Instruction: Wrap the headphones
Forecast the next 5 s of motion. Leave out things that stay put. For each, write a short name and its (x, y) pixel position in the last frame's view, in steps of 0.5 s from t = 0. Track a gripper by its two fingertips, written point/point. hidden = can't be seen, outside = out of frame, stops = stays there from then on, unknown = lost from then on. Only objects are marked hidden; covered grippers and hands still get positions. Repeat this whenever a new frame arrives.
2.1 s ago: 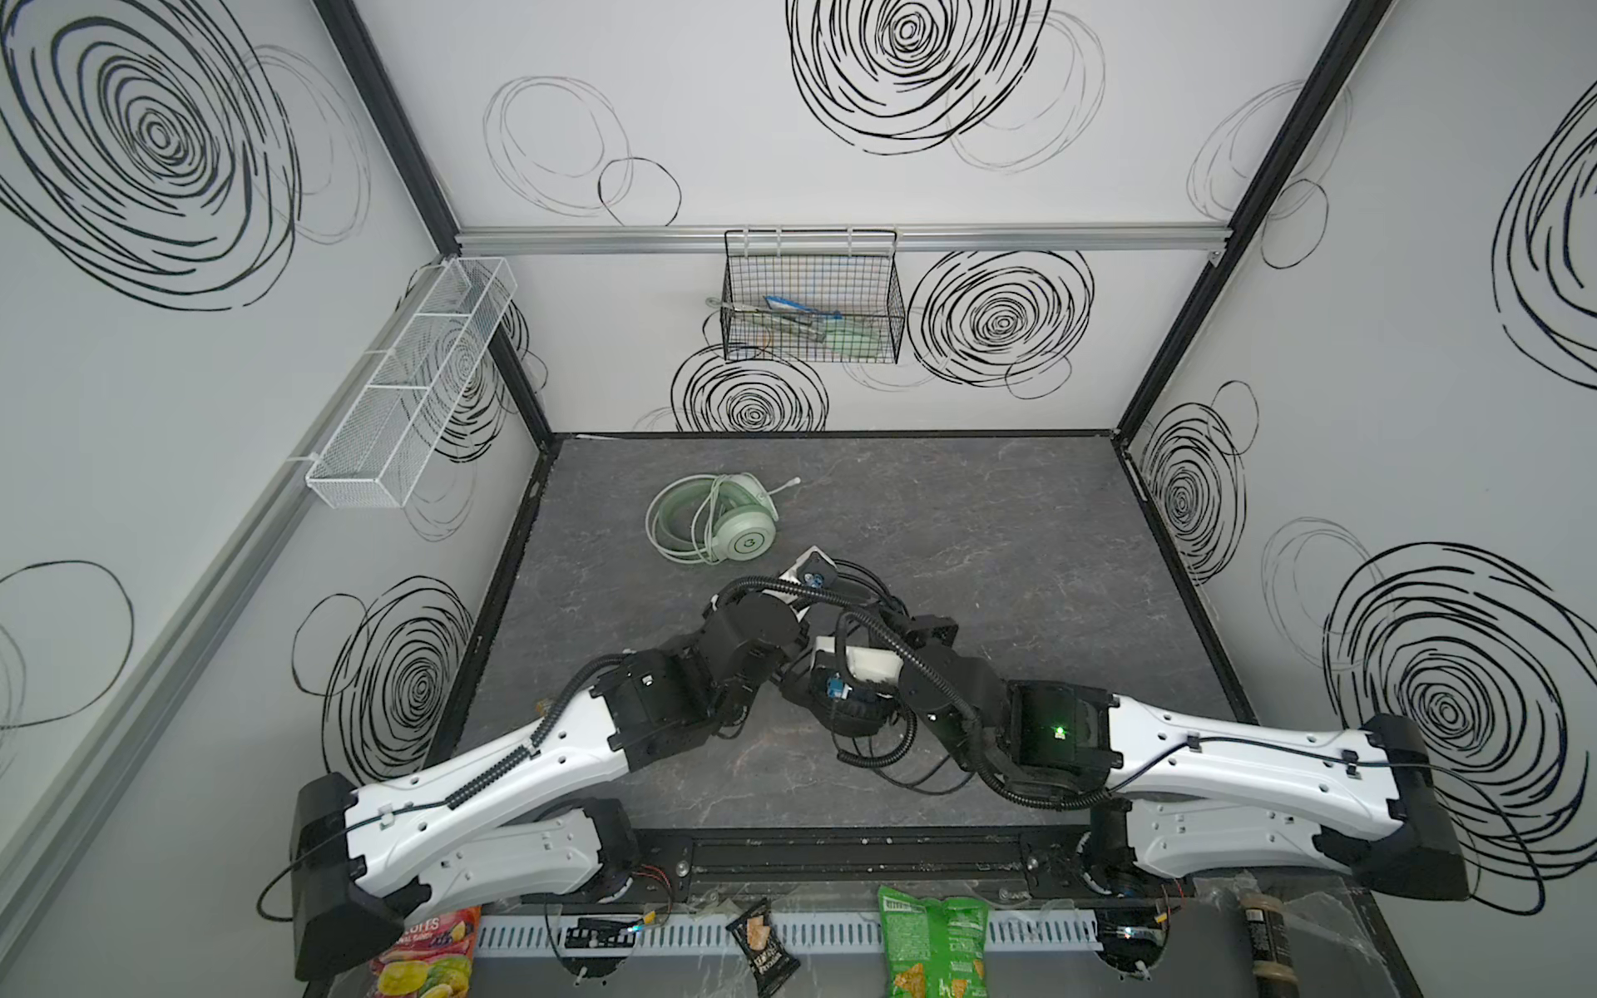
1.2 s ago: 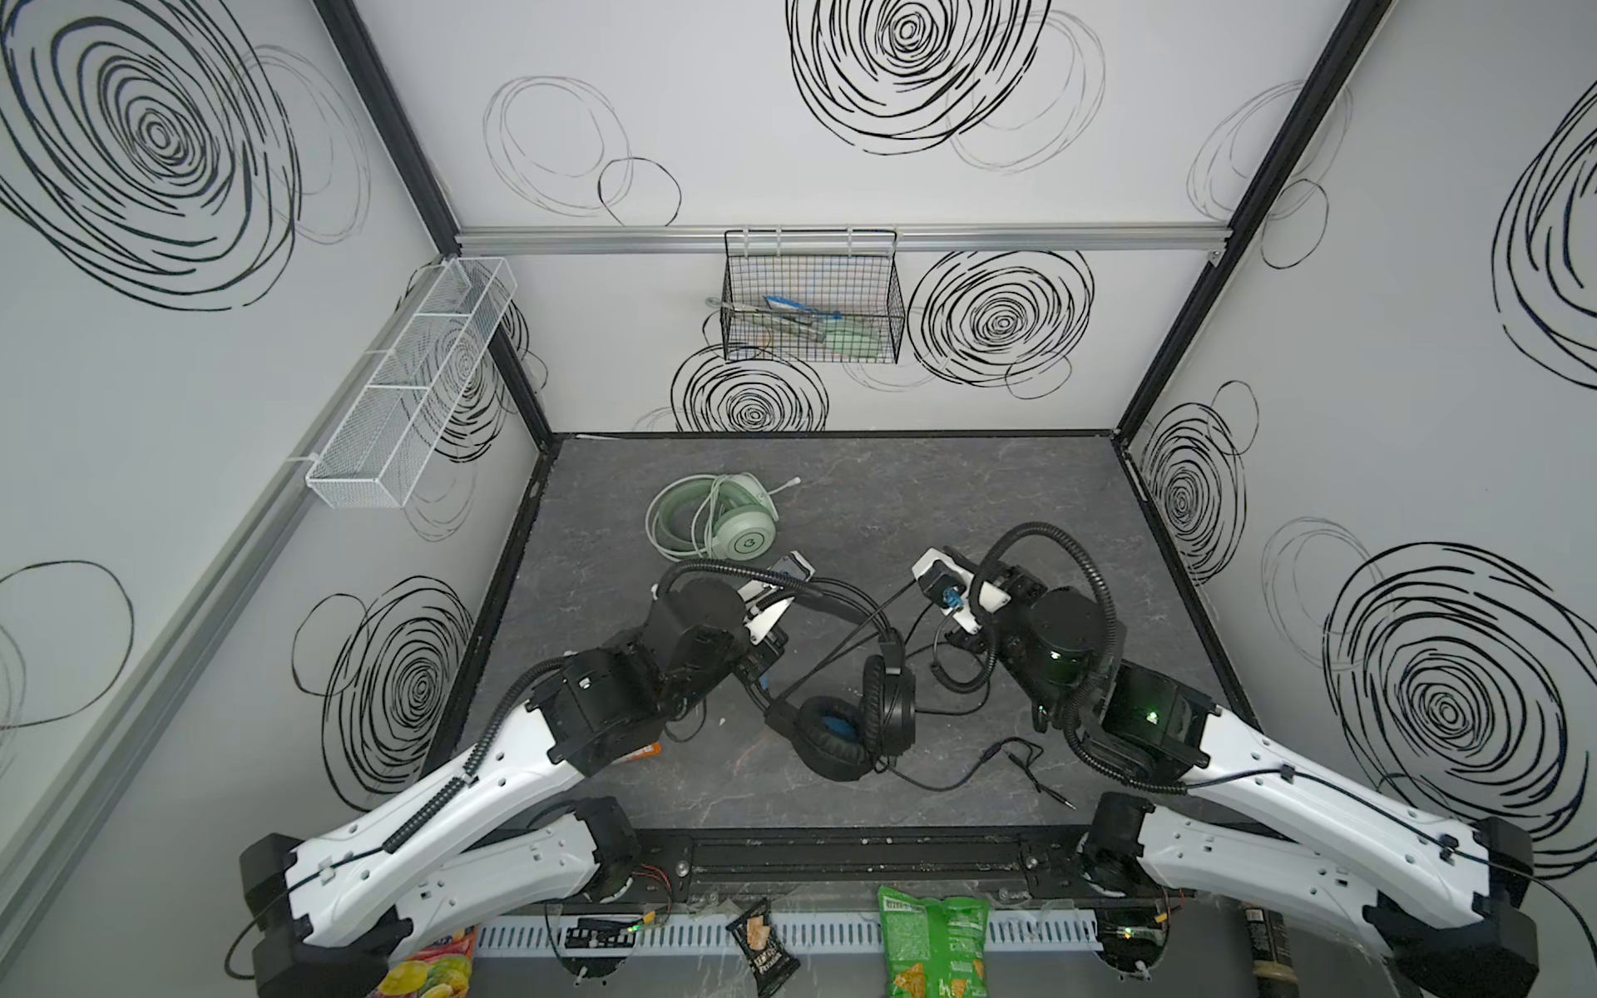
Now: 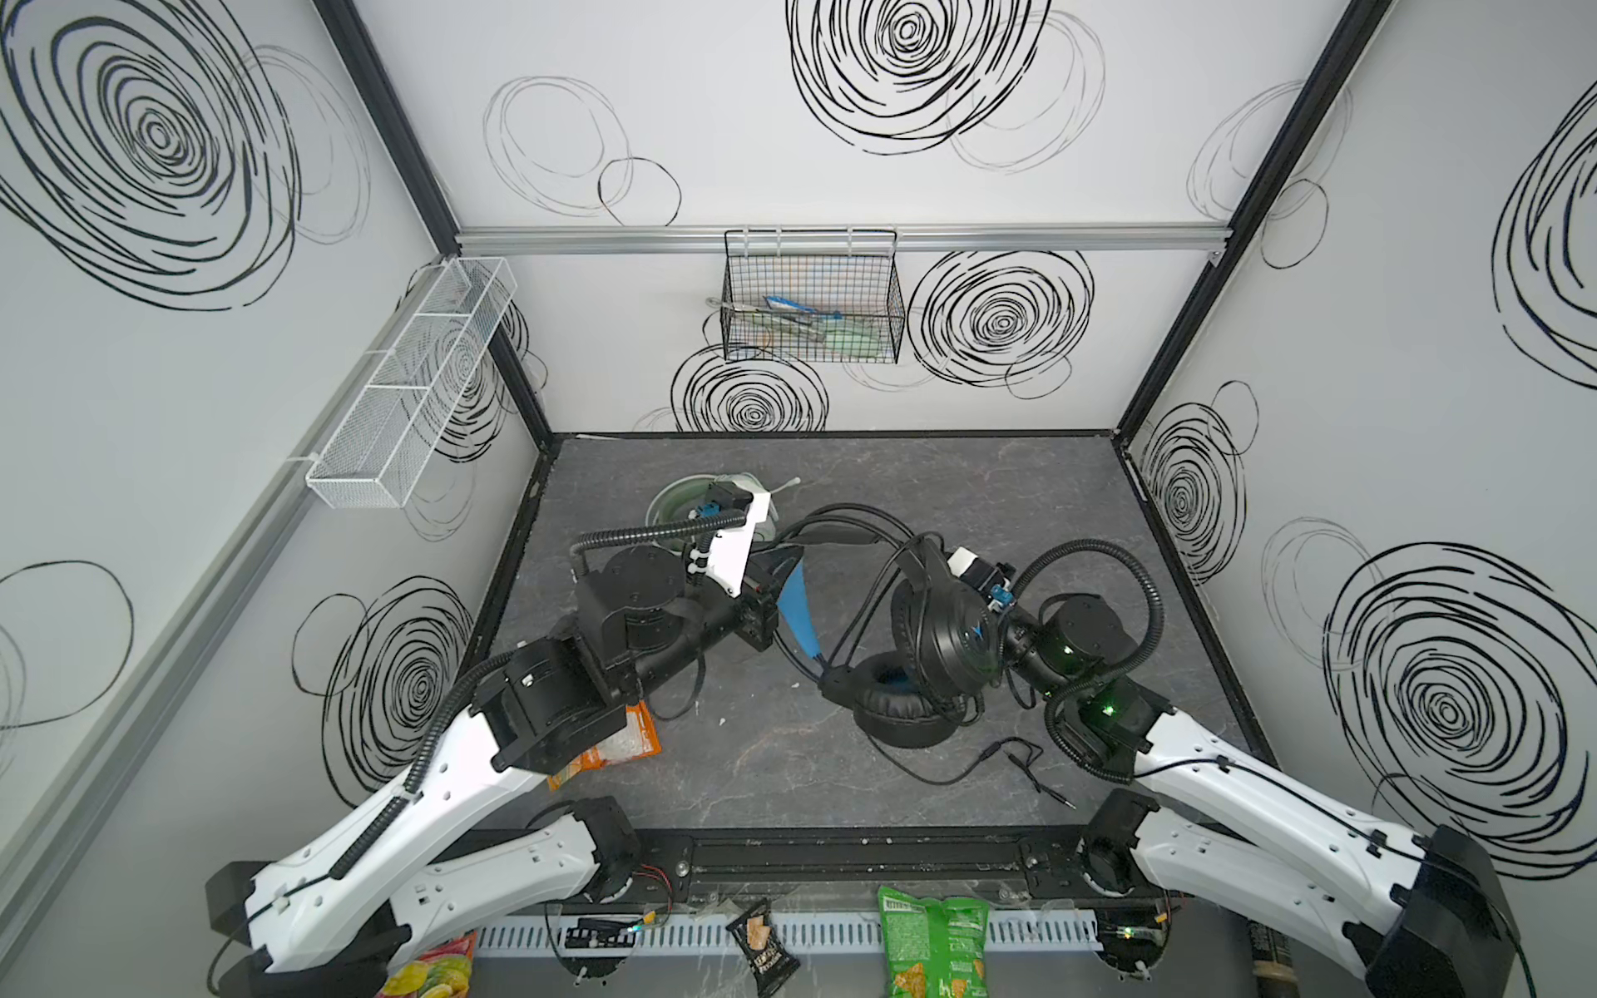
black and blue headphones: (893, 634) (913, 579) (908, 526) (888, 417) (879, 463) (870, 510) (851, 573) (832, 644) (836, 667) (866, 636) (898, 537)
left gripper: (796, 569)/(798, 554) (803, 516)/(803, 501) (801, 474)/(798, 459) (776, 414)/(766, 402) (796, 469)/(788, 457) (816, 524)/(810, 512) (800, 577)/(799, 564) (765, 622)/(769, 610) (748, 613)/(752, 599) (764, 552)/(766, 537) (789, 468)/(786, 453)
right gripper: (926, 554)/(933, 549) (936, 586)/(943, 579) (886, 606)/(893, 599) (818, 619)/(823, 611) (817, 607)/(822, 600) (816, 596)/(821, 588) (834, 588)/(840, 581) (873, 587)/(880, 579) (901, 555)/(909, 548) (919, 538)/(926, 531) (891, 560)/(898, 553)

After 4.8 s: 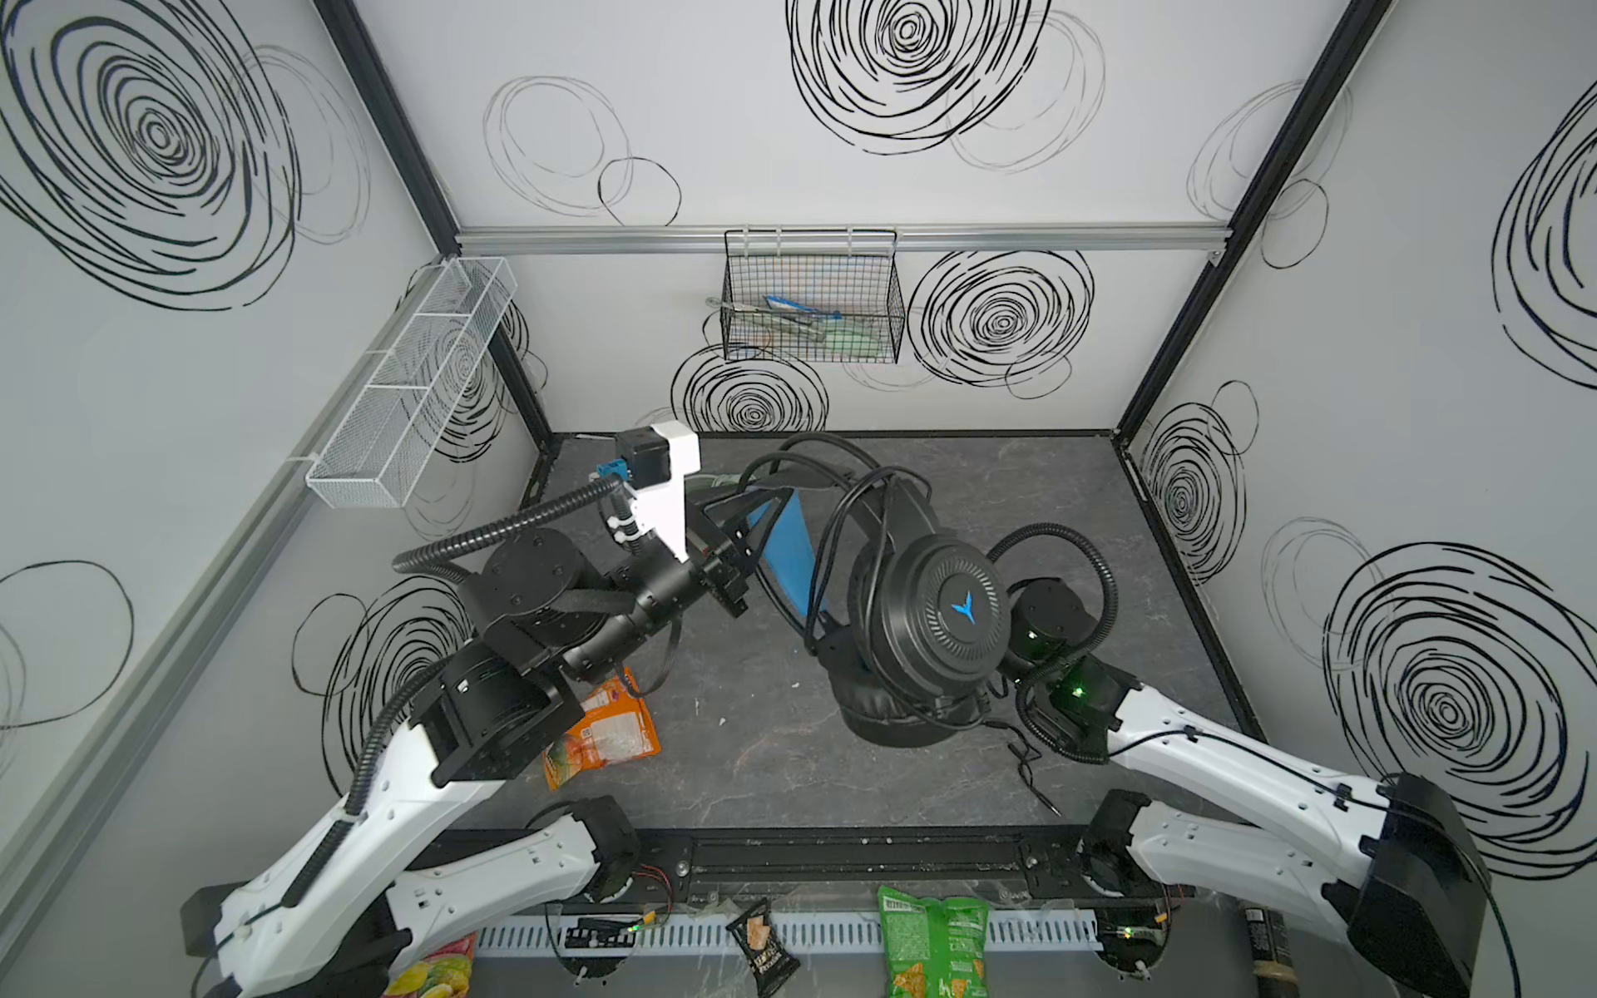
black and blue headphones: (888, 594) (913, 451) (904, 388) (879, 438) (865, 500) (844, 577) (848, 627) (853, 678) (889, 687) (922, 640) (923, 603)
left gripper: (783, 509)/(783, 494) (796, 406)/(791, 391) (798, 382)/(788, 370) (822, 441)/(810, 433) (822, 503)/(814, 493) (805, 571)/(805, 559) (787, 584)/(790, 570) (770, 596)/(774, 582) (800, 585)/(803, 570) (824, 537)/(825, 522) (821, 505)/(820, 490)
right gripper: (916, 549)/(923, 541) (855, 577)/(861, 570) (811, 611)/(818, 604) (808, 615)/(816, 607) (831, 557)/(838, 550) (845, 552)/(853, 544) (880, 554)/(887, 546) (914, 556)/(921, 548) (935, 582)/(942, 575) (956, 629)/(964, 621) (958, 654)/(965, 647)

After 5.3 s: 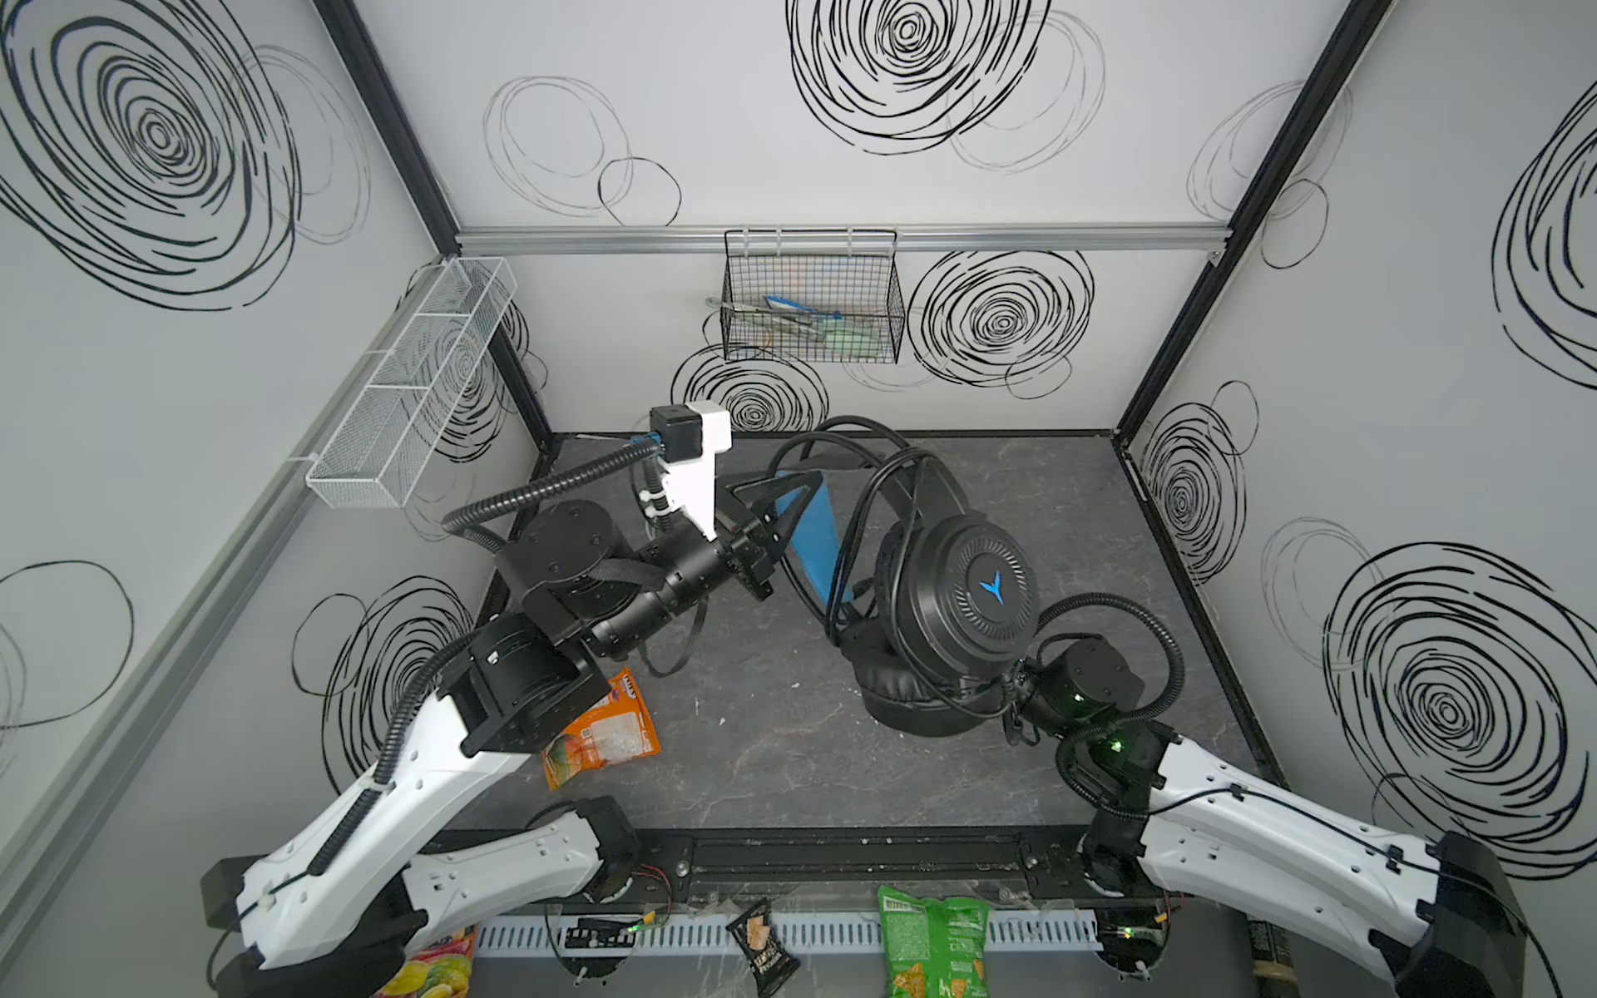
black and blue headphones: (918, 584) (918, 580) (913, 566) (906, 550) (901, 545) (899, 545) (901, 546) (901, 548) (893, 537) (871, 493) (863, 467)
left gripper: (816, 489)/(814, 474) (818, 489)/(816, 474) (811, 484)/(808, 469) (802, 477)/(799, 462) (796, 473)/(793, 458) (794, 473)/(792, 458) (796, 477)/(794, 462) (798, 480)/(795, 465) (792, 476)/(788, 461) (769, 458)/(761, 447) (767, 458)/(757, 448)
right gripper: (956, 666)/(963, 659) (968, 652)/(976, 642) (947, 672)/(958, 660) (918, 702)/(932, 687) (893, 699)/(907, 687) (882, 701)/(893, 695) (873, 709)/(881, 704) (857, 688)/(867, 683) (859, 670)/(869, 665) (863, 664)/(873, 657) (843, 688)/(853, 679)

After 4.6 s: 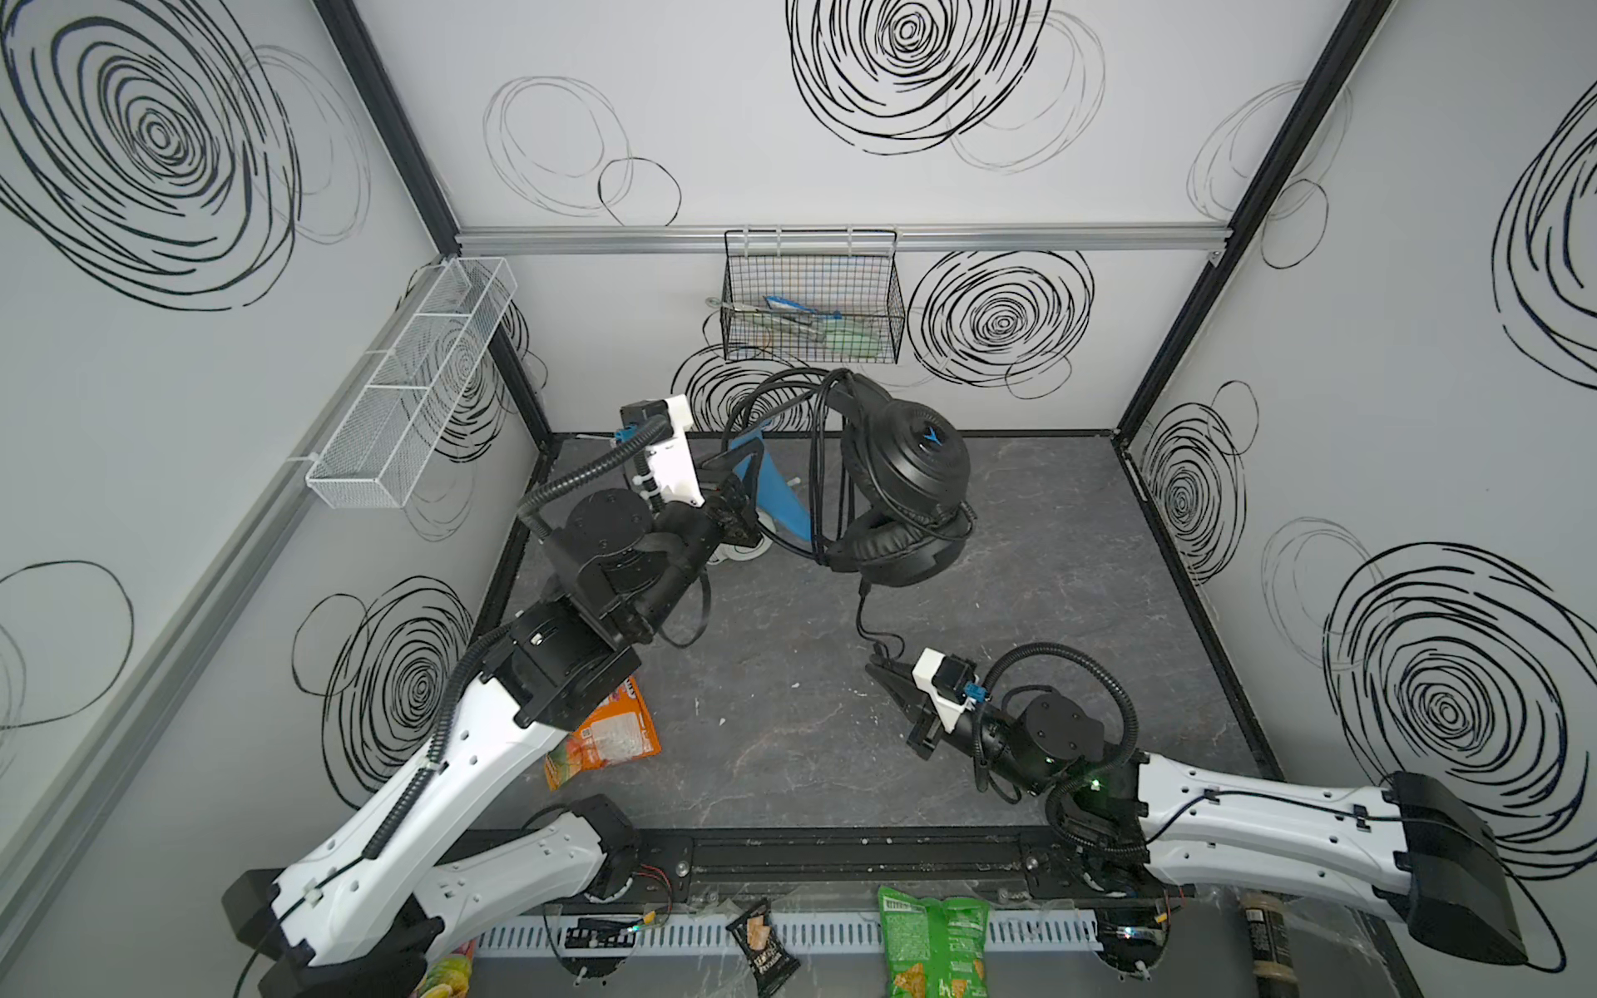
black and blue headphones: (863, 477) (863, 464) (865, 464) (857, 501) (851, 549) (851, 574) (851, 576) (851, 584) (858, 592) (866, 594) (877, 572)
left gripper: (761, 452)/(751, 442) (769, 459)/(759, 449) (772, 464)/(762, 454) (778, 505)/(768, 496) (778, 558)/(770, 548) (771, 586)/(764, 576) (774, 591)/(766, 581) (776, 596)/(769, 586) (783, 599)/(776, 589) (792, 597)/(785, 587) (809, 575)/(803, 563)
right gripper: (863, 666)/(873, 659) (838, 694)/(848, 684) (812, 681)/(822, 673) (800, 658)/(809, 649) (819, 595)/(829, 587) (831, 559)/(841, 551) (826, 551)/(836, 544) (833, 564)/(843, 554) (843, 596)/(857, 565) (855, 618)/(871, 568) (874, 603)/(887, 539)

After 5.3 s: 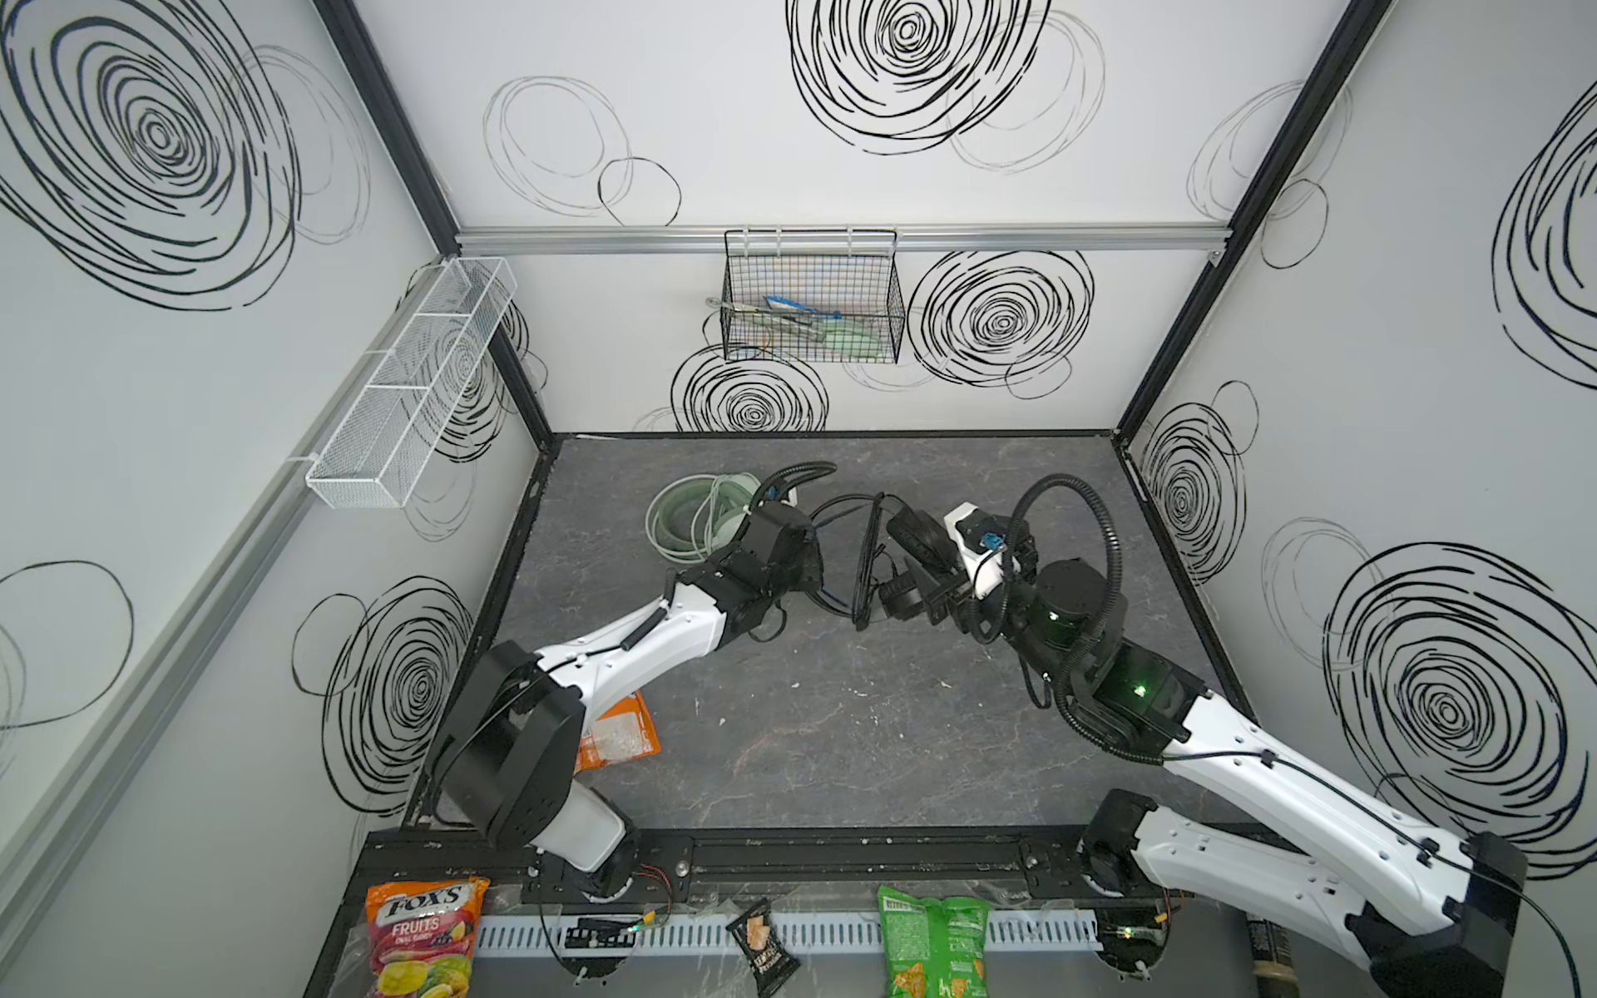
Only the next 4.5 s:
black and blue headphones: (883, 559) (888, 526) (886, 524) (878, 531) stops
left gripper: (818, 561)/(814, 549) (831, 531)/(826, 519) (836, 529)/(831, 516) (829, 534)/(823, 519) (818, 534)/(814, 501) (751, 549)/(741, 522) (662, 583)/(636, 575) (663, 588)/(636, 583) (681, 586)/(654, 581) (681, 586)/(654, 581)
right gripper: (886, 594)/(896, 521) (976, 599)/(958, 531) (981, 606)/(961, 539) (983, 609)/(963, 541) (986, 624)/(969, 558) (1003, 635)/(1002, 577) (1026, 621)/(1042, 575) stops

